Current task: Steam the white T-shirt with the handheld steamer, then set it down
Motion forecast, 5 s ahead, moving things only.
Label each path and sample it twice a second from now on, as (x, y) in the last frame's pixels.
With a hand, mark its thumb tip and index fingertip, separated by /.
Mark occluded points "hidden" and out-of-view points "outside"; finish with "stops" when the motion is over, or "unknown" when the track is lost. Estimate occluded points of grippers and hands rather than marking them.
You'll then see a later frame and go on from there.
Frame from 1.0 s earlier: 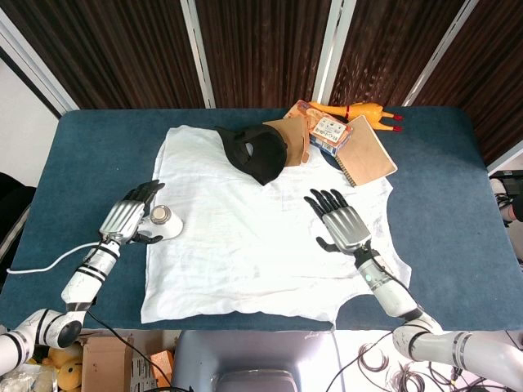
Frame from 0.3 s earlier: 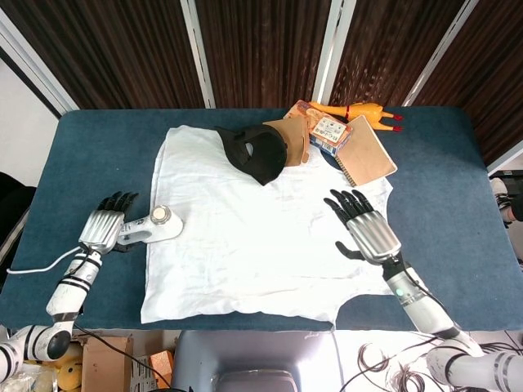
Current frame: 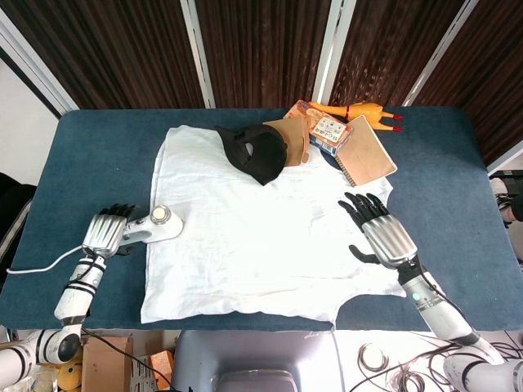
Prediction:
white handheld steamer: (147, 226) (147, 226) (151, 232) (152, 235) (154, 239) (171, 235) (203, 235) (208, 225) (169, 203) (197, 229) (206, 252)
left robot hand: (132, 249)/(135, 206) (145, 238)/(143, 207) (152, 242)/(149, 213) (154, 244)/(150, 218) (157, 246)/(153, 223) (174, 242)/(170, 221) (204, 244)/(201, 223) (213, 232)/(208, 213) (176, 208)/(169, 193) (201, 235)/(196, 217) (210, 260)/(207, 240)
right robot hand: (350, 246)/(338, 202) (359, 247)/(348, 203) (367, 245)/(357, 201) (371, 246)/(361, 201) (374, 248)/(364, 204) (377, 250)/(367, 207) (383, 250)/(375, 206) (394, 247)/(387, 203) (391, 249)/(382, 204) stops

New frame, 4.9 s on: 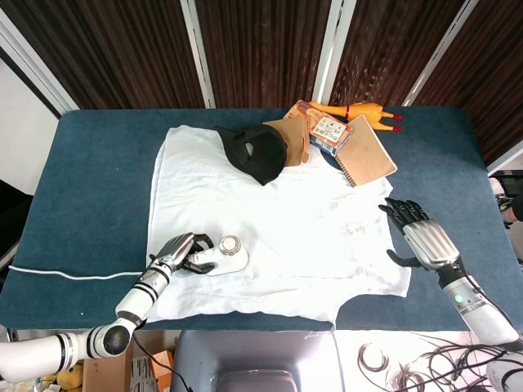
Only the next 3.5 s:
white handheld steamer: (211, 258) (185, 227) (164, 207) (146, 212) (148, 218) (152, 220) stops
left robot hand: (215, 266)/(212, 246) (189, 235)/(186, 216) (169, 213)/(161, 196) (150, 219)/(140, 200) (153, 225)/(146, 204) (164, 225)/(148, 184) (120, 266)/(114, 208) (86, 317)/(78, 263)
right robot hand: (387, 251)/(378, 206) (390, 250)/(382, 205) (390, 250)/(382, 205) (387, 252)/(378, 208) (385, 254)/(376, 209) (387, 254)/(378, 209) (418, 274)/(412, 227) (441, 299)/(442, 252)

